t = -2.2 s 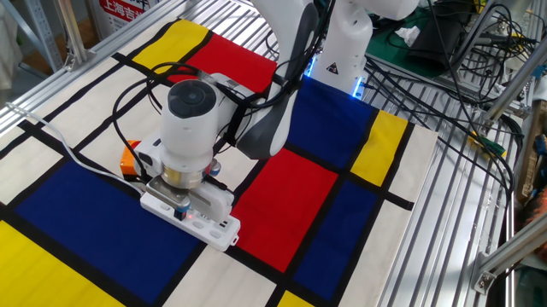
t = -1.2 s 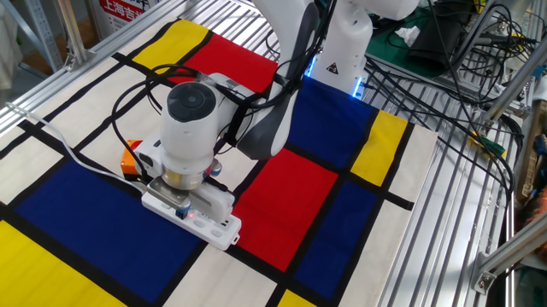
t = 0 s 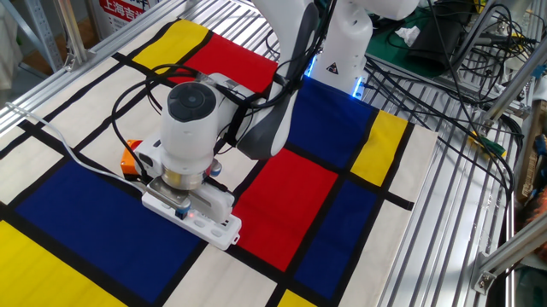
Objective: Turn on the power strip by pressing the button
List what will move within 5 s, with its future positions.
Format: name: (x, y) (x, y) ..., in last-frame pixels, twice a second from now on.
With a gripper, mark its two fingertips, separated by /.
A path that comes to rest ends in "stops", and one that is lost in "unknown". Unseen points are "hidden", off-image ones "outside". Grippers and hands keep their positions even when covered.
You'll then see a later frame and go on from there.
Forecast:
gripper: (181, 216)/(181, 216) (182, 216)/(182, 216) (182, 216)/(182, 216) (182, 214)/(182, 214) (184, 209)/(184, 209) (187, 192)/(187, 192) (195, 183)/(195, 183) (196, 184)/(196, 184) (197, 188)/(197, 188) stops

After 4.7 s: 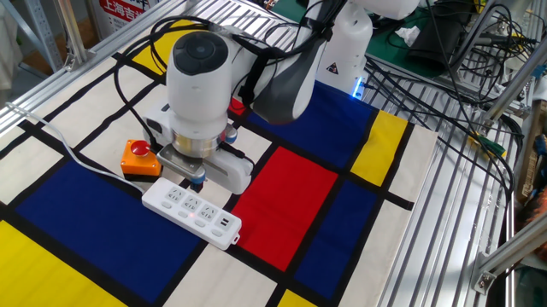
gripper: (196, 189)/(196, 189) (198, 188)/(198, 188) (199, 186)/(199, 186) (204, 179)/(204, 179) (216, 163)/(216, 163) (228, 158)/(228, 158) (236, 155)/(236, 155) (237, 153)/(237, 153) stops

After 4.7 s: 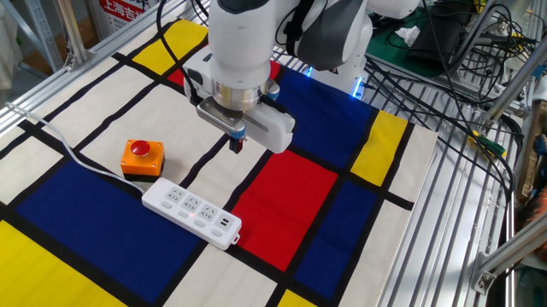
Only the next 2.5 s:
gripper: (235, 150)/(235, 150) (236, 149)/(236, 149) (235, 139)/(235, 139) (233, 127)/(233, 127) stops

